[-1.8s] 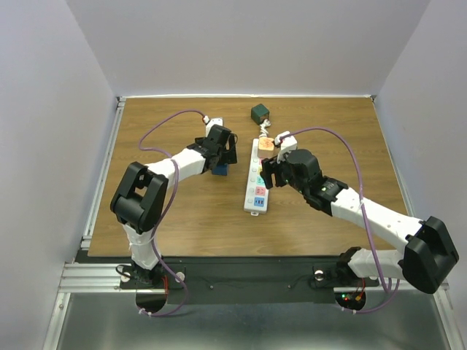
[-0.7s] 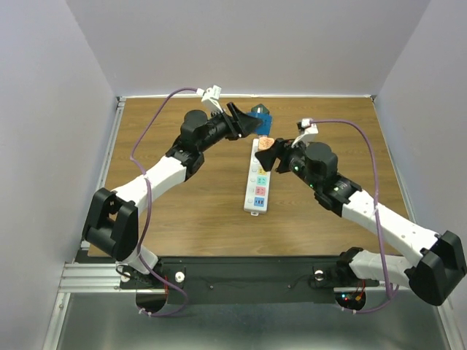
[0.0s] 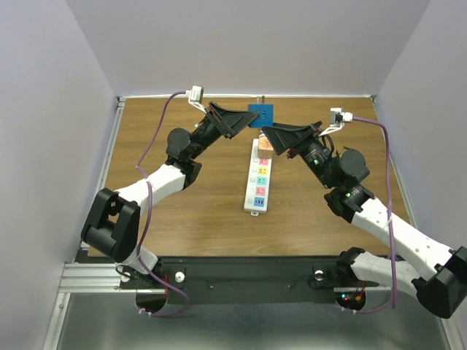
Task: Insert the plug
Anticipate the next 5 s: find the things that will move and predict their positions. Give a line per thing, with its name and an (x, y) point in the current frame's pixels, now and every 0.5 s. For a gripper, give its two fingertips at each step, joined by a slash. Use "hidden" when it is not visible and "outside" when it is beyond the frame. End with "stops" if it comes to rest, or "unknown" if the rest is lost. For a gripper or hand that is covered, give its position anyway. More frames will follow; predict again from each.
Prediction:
blue cube plug: (260, 116) (262, 118) (264, 119) (265, 121) (274, 121) (268, 140) (263, 149) (263, 149) (263, 148) (262, 142) (264, 139)
robot's left gripper: (257, 112)/(258, 111) (254, 109)/(253, 111) (261, 114)/(259, 116) (263, 116)/(260, 119) (259, 125)/(262, 129) (257, 125)/(265, 129) (257, 144)/(266, 146) (265, 156)/(271, 157) (265, 157)/(264, 147) (265, 146)/(261, 138) (267, 146)/(263, 139)
robot's right gripper: (264, 124)/(273, 122) (264, 123)/(272, 120) (259, 124)/(265, 118) (262, 126)/(268, 120) (267, 126)/(280, 120) (258, 147)/(273, 137) (256, 159)/(269, 146) (258, 163)/(270, 150) (257, 152)/(277, 134) (256, 149)/(275, 130) (252, 150)/(269, 131)

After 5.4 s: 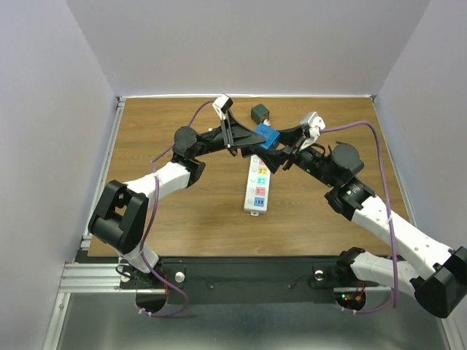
blue cube plug: (266, 139) (274, 139) (287, 143) (293, 146) (295, 149) (295, 151) (294, 154) (290, 160) (281, 166) (267, 173) (257, 182)
white power strip: (258, 176) (258, 176) (258, 176) (258, 176) (258, 176) (260, 178) (263, 182) (260, 190) (252, 198) (246, 201) (246, 201)
orange cube plug: hidden hidden (266, 147) (266, 147) (266, 147) (269, 149) (276, 152) (275, 160) (267, 168) (260, 173) hidden
robot's left gripper: (269, 146)/(266, 139) (268, 143)/(272, 143) (241, 149)/(261, 148) (241, 177)/(263, 178) (247, 180)/(269, 184) (250, 179)/(269, 185) (252, 181)/(271, 190) (252, 192)/(269, 204) (236, 197)/(254, 209) (230, 175)/(251, 184) (204, 165)/(226, 167)
robot's right gripper: (254, 147)/(267, 131) (260, 150)/(275, 136) (277, 145)/(295, 136) (284, 146)/(302, 139) (286, 150)/(304, 143) (286, 151)/(303, 144) (284, 153)/(302, 147) (282, 159)/(299, 152) (281, 166)/(298, 157) (260, 175)/(271, 163) (249, 187)/(258, 175)

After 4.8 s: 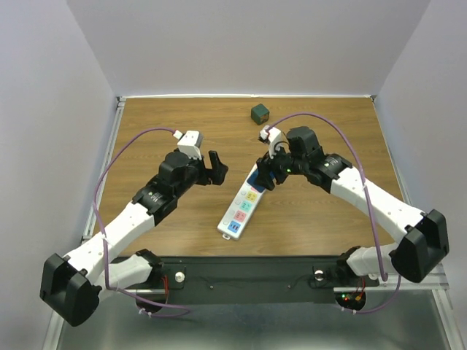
blue cube plug: (259, 180) (255, 184) (251, 190) (252, 191) (251, 192) (250, 192) (251, 191) (252, 192) hidden hidden hidden
robot's left gripper: (205, 165)/(228, 168) (204, 164)/(225, 167) (197, 160)/(219, 162) stops
robot's right gripper: (252, 182)/(261, 170) (247, 188)/(256, 176) (243, 193)/(252, 181) (245, 196)/(254, 184) (245, 196)/(254, 184) (243, 194)/(252, 182) (245, 195)/(255, 183) (247, 195)/(259, 184) (243, 195)/(257, 185) (242, 196)/(256, 188) (237, 196)/(252, 188)

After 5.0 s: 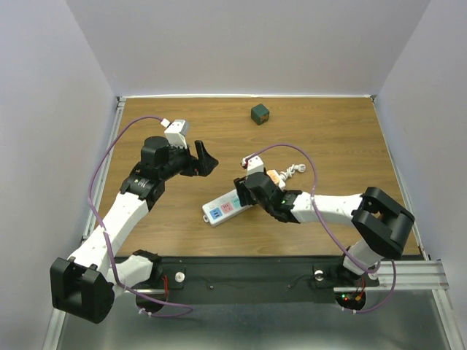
white power strip: (243, 200) (241, 203) (239, 203) (236, 200) (236, 188) (236, 195) (239, 205) stops
orange cube plug: (271, 179) (269, 187) (266, 190) (263, 190) (263, 176) (263, 176) hidden hidden (265, 185) stops
robot's left gripper: (197, 159)/(217, 161) (197, 159)/(217, 161) (197, 159)/(217, 161) (197, 159)/(217, 161) (195, 159)/(215, 161) (187, 150)/(209, 147) (204, 115)/(226, 112) (248, 99)/(268, 102) (246, 116)/(266, 116) (220, 130)/(241, 128) (215, 122)/(236, 119)
robot's right gripper: (237, 196)/(252, 188) (235, 201)/(250, 196) (234, 203)/(251, 199) (231, 202)/(248, 198) (230, 185)/(246, 181) (230, 190)/(246, 182) (232, 180)/(254, 168) (285, 139)/(308, 144) (294, 133)/(314, 141) (270, 117)/(288, 118) (258, 114)/(274, 110)

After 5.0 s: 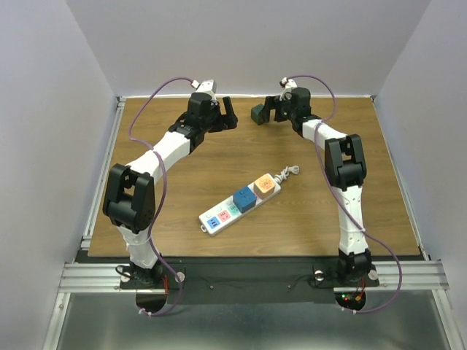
dark green cube plug: (260, 114) (260, 114) (261, 113) (263, 106) (265, 119) (266, 130) (265, 130) (265, 132) (266, 133) (262, 155) (257, 169)
robot's left gripper: (215, 122)/(236, 119) (212, 122)/(233, 119) (212, 124)/(233, 122) (209, 133)/(231, 135) (216, 130)/(239, 139) (239, 138)/(260, 152) (247, 132)/(269, 145) (255, 125)/(276, 138) (261, 129)/(277, 141) (258, 153)/(272, 167) (253, 164)/(266, 177)
robot's right gripper: (258, 114)/(274, 110) (247, 116)/(264, 109) (252, 119)/(263, 115) (254, 112)/(266, 110) (258, 128)/(266, 132) (259, 131)/(262, 139) (258, 132)/(260, 140) (258, 135)/(259, 144) (259, 135)/(260, 144) (257, 146)/(260, 158) (274, 141)/(283, 146)

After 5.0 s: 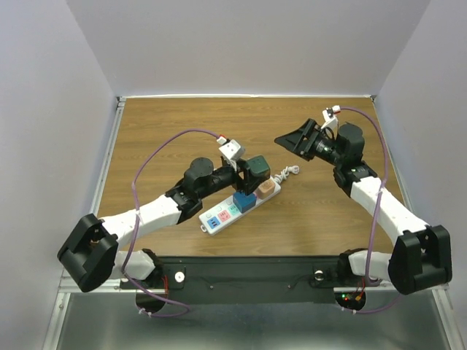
blue cube plug: (244, 199) (244, 199) (244, 199) hidden hidden hidden (244, 199) (245, 199) (246, 198) (253, 193) (263, 185)
dark green cube plug: (257, 168) (248, 177) (243, 182) hidden hidden hidden hidden hidden hidden hidden hidden
white power strip: (239, 205) (239, 205) (239, 205) (239, 205) (239, 205) (239, 205) (239, 205) (240, 205) (240, 205) (248, 199) (258, 191)
robot's left gripper: (253, 165)/(266, 177) (247, 175)/(258, 181) (239, 190)/(249, 193) (240, 196)/(248, 197) (241, 198)/(248, 199) (240, 196)/(247, 198) (221, 168)/(239, 172) (228, 174)/(250, 185) (238, 185)/(256, 201) (243, 193)/(256, 204) (257, 176)/(273, 184)
robot's right gripper: (274, 140)/(283, 146) (259, 165)/(274, 149) (251, 176)/(264, 153) (235, 205)/(245, 180) (235, 205)/(244, 185) (237, 203)/(246, 185) (256, 193)/(271, 180) (278, 169)/(297, 163) (280, 166)/(299, 161) (281, 166)/(299, 161) (287, 160)/(307, 157)

